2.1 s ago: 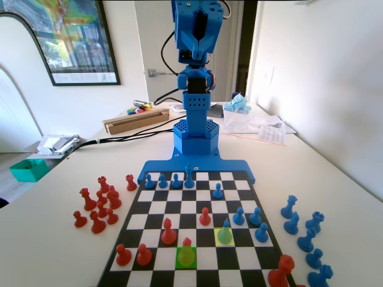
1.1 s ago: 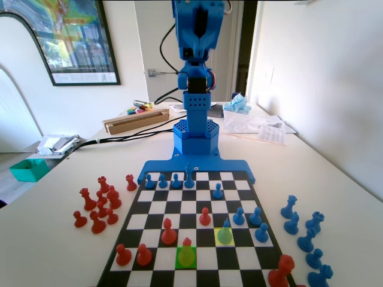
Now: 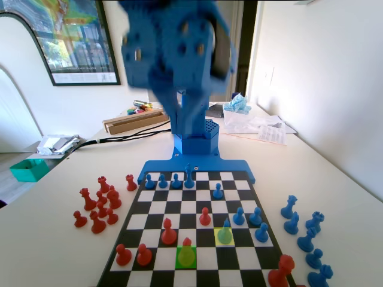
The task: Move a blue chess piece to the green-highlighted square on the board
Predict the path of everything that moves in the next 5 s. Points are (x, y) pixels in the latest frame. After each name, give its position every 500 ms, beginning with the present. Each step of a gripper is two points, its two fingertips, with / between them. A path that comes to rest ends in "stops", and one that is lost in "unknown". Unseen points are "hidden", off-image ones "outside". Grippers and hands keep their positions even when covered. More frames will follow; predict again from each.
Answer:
red chess piece: (187, 254) (187, 254) (187, 254) (187, 254) (187, 254) (187, 254) (187, 254) (185, 253) (112, 225) (41, 201) (56, 217)
gripper: (174, 164)/(178, 165) (174, 232)/(189, 240) (175, 254)/(191, 263) (180, 257)/(196, 265) (181, 260)/(196, 268) (182, 262)/(194, 268) (182, 262)/(184, 263) (179, 264)/(181, 265) (138, 251)/(139, 252) (30, 213)/(29, 214) (36, 234)/(36, 236)

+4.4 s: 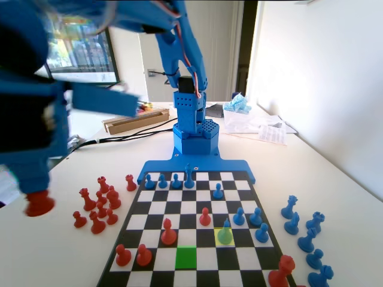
red chess piece: (38, 198) (53, 214) (67, 229) (76, 228) stops
gripper: (40, 212)/(39, 213) (39, 230)/(38, 231) (62, 239)/(62, 240) (74, 239)/(74, 243) (66, 233)/(65, 248) (63, 227)/(67, 239) (170, 208)/(184, 213) (209, 219)/(223, 222) (227, 239)/(241, 241) (220, 245)/(234, 247) (218, 247)/(230, 249)

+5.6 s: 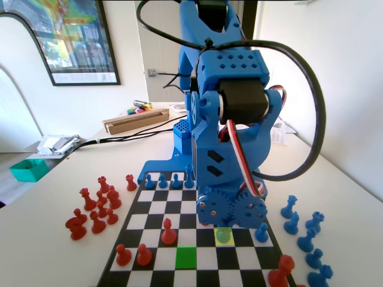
blue chess piece: (224, 231) (218, 236) (200, 245) (186, 252) stops
gripper: (217, 243)/(218, 243) (212, 248)/(214, 248) (184, 263)/(186, 263) (178, 266)/(180, 267) (180, 261)/(182, 261) (180, 263)/(192, 268) (177, 249)/(194, 255) (174, 137)/(186, 138) (194, 71)/(203, 71) (195, 92)/(200, 92) (193, 78)/(193, 78)

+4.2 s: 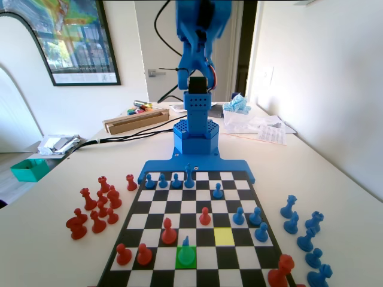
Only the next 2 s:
gripper: (196, 75)/(202, 75) (195, 88)/(198, 88) (191, 75)/(191, 75) stops

